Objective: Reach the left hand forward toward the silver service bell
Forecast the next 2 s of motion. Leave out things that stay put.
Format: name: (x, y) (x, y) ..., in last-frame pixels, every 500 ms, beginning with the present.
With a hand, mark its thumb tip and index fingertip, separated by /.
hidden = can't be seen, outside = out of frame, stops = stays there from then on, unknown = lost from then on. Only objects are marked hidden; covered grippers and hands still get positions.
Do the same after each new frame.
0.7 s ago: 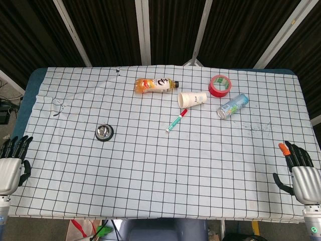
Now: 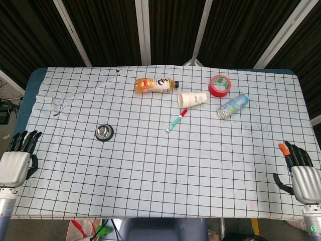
left robot hand: (34, 156)/(41, 133) (72, 141)/(83, 123) (95, 134)/(104, 118) (111, 131)/(118, 121) (112, 134)/(120, 123)

